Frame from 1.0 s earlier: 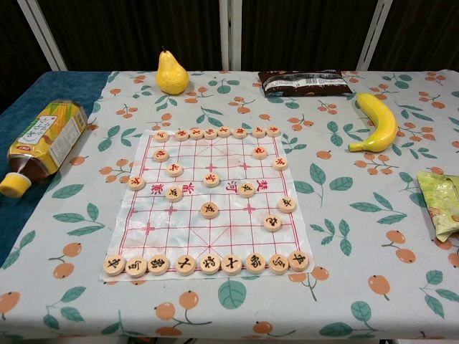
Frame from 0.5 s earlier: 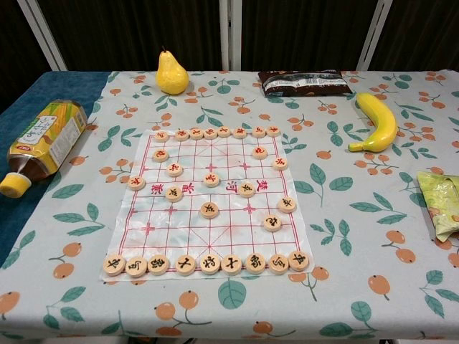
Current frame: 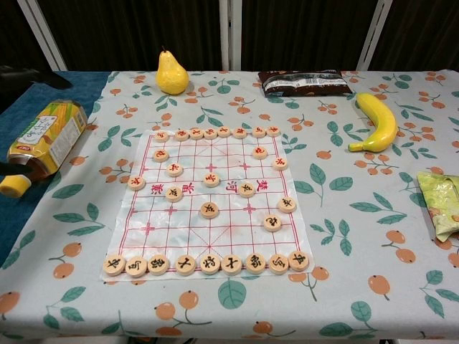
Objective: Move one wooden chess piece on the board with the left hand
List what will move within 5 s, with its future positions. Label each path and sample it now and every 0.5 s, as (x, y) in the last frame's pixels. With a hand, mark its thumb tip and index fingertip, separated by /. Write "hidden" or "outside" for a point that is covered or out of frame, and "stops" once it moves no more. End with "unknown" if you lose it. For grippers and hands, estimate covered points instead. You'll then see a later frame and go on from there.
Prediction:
round wooden chess piece with black character: (247, 190) (247, 190) (247, 190) (247, 190) (246, 188) (245, 183) (242, 185) (237, 178) stops
left robot hand: (32, 171)/(72, 86) (161, 184)/(200, 121) (205, 200)/(236, 148) (237, 200)/(258, 161) (248, 200)/(262, 171) (242, 194)/(250, 176) (240, 193)/(243, 177) (235, 187)/(239, 169) (224, 169)/(241, 137) (209, 141)/(229, 98) outside

